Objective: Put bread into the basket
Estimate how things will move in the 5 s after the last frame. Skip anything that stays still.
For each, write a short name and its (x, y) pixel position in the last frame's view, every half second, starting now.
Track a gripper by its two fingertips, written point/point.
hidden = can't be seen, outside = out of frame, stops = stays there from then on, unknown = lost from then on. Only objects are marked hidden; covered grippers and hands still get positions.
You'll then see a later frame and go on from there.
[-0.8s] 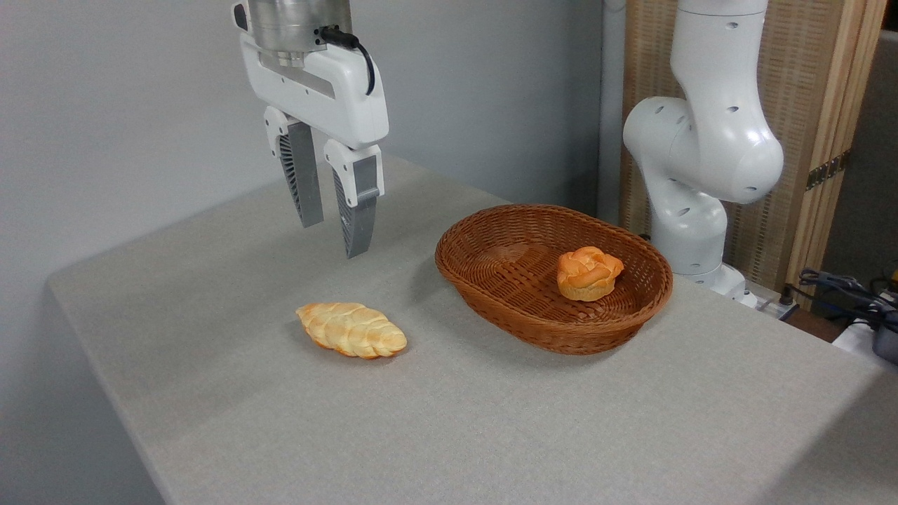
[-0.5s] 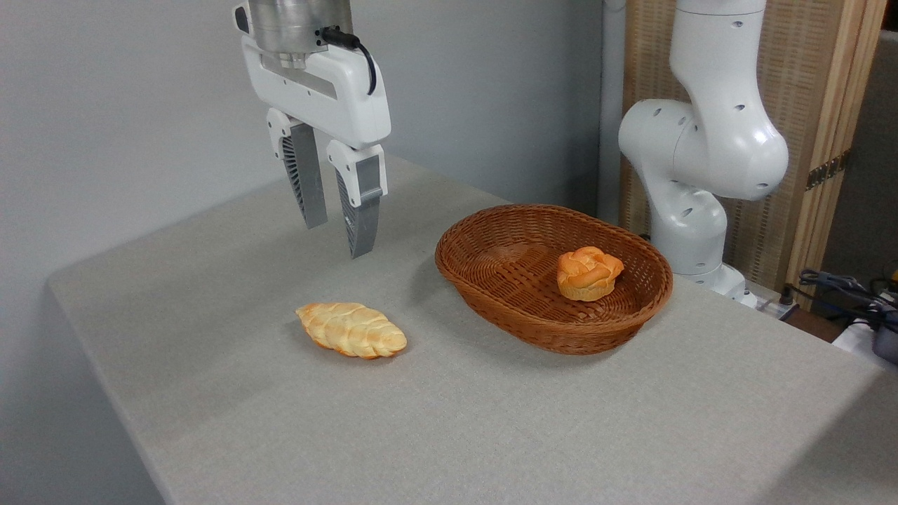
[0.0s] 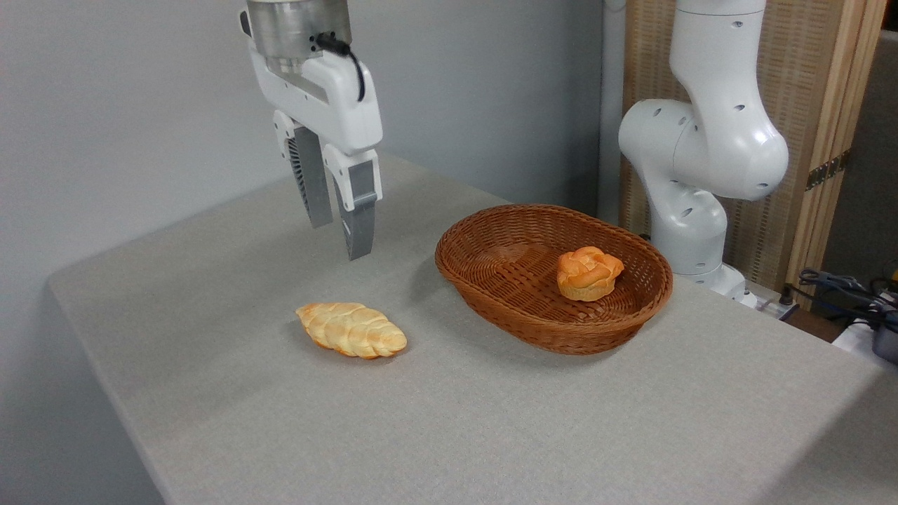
long braided bread: (352, 330) (352, 330) (352, 330) (352, 330) (352, 330) (351, 325) (352, 292) (391, 227) (464, 214) (496, 253) (501, 262)
robot gripper: (320, 226)/(358, 258) (363, 254)/(356, 299) (367, 275)/(352, 320) (370, 296)/(348, 342) (370, 310)/(346, 353) (364, 309)/(347, 343) (359, 278)/(351, 301) (397, 219)/(400, 233) (467, 209)/(477, 220) (472, 206)/(482, 223) (358, 185)/(383, 210)

